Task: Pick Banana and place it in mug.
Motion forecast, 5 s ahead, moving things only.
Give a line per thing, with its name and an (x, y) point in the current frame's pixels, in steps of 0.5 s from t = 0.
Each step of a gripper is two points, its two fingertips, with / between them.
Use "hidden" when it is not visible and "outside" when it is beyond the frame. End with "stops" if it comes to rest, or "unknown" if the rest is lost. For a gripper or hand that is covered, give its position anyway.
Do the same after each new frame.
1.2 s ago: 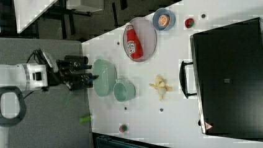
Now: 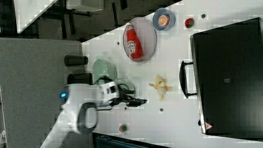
peeled toy banana: (161, 87) (161, 87) (162, 87) (161, 86) (145, 84) (123, 84) (97, 85) (100, 93) (104, 98) (115, 94) (122, 92)
robot gripper: (147, 101)/(135, 92) (158, 92)/(153, 90) (162, 91)/(158, 89) (164, 90)/(161, 89) (150, 89)/(146, 87) (128, 89)/(124, 87) (103, 91)/(97, 89) (104, 98)/(99, 95) (107, 103)/(103, 100) (116, 100)/(112, 95) (118, 97)/(113, 91)

